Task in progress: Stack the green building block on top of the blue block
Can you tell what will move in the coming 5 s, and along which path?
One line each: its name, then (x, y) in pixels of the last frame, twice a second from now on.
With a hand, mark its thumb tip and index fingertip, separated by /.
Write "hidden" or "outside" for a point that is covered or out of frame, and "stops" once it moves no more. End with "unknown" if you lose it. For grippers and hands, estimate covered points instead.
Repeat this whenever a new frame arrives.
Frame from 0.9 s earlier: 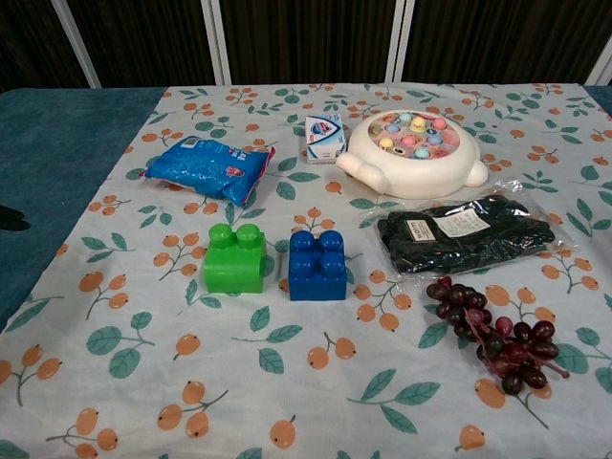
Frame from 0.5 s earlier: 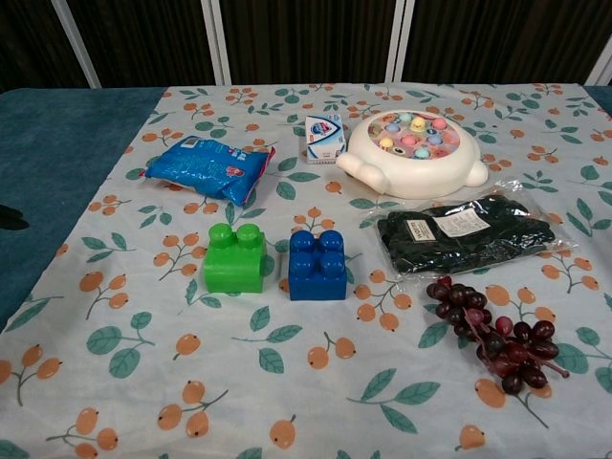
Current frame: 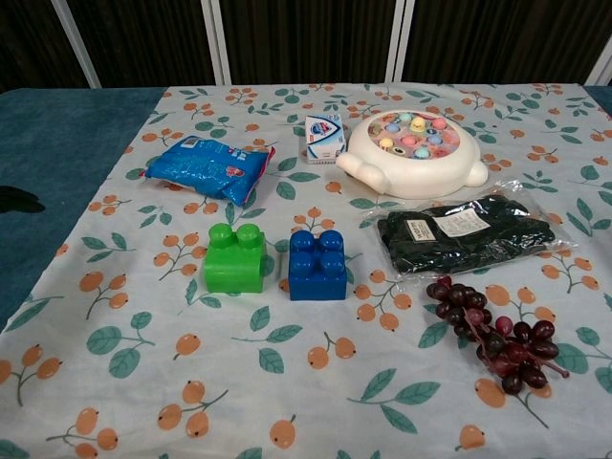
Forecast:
green building block: (235, 259) (235, 259) (235, 259) (236, 256) (238, 243) (252, 213) (282, 189) (299, 204) (317, 213) (320, 222) (319, 226)
five-fingered robot hand: (0, 320)/(45, 208) (66, 275)/(133, 160) (163, 275)/(213, 191) (210, 285)/(246, 226) (218, 268)/(250, 211) (235, 238)/(264, 180) (269, 216)/(290, 155) (289, 230)/(303, 170) (308, 238)/(320, 179) (310, 248)/(325, 189) (309, 252)/(326, 194)

